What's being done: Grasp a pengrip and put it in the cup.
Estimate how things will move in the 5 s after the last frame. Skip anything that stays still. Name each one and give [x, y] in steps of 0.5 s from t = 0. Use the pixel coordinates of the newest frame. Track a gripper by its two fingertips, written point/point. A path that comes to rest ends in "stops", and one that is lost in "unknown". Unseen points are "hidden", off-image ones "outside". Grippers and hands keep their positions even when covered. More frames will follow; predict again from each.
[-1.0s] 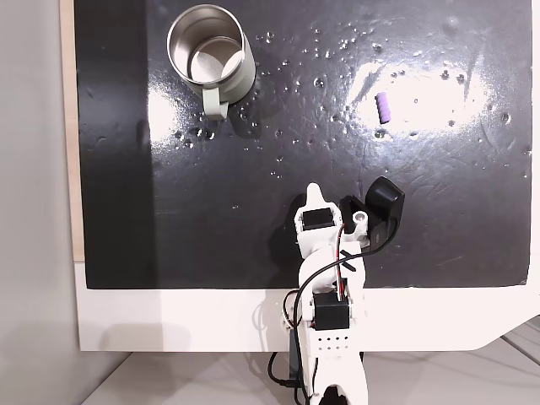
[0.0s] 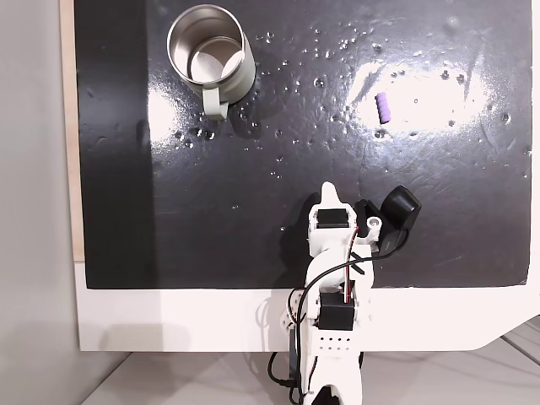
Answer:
purple pengrip: [383, 108] [383, 108] [383, 108] [383, 108] hidden hidden hidden hidden hidden hidden [292, 21]
gripper: [334, 184]/[334, 184] [341, 183]/[341, 183] [350, 142]/[350, 142] [356, 118]/[356, 118] [364, 103]/[364, 103] [354, 120]/[354, 120] [366, 121]/[392, 104] [378, 118]/[405, 103] [380, 115]/[382, 113] [372, 110]/[372, 109] [311, 49]/[311, 48]

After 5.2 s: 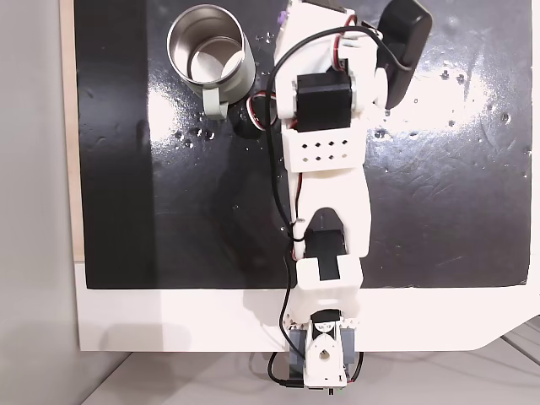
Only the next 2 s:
gripper: [292, 18]/[293, 17] [200, 11]/[200, 10] [188, 39]/[188, 38] [191, 45]/outside [205, 42]/outside

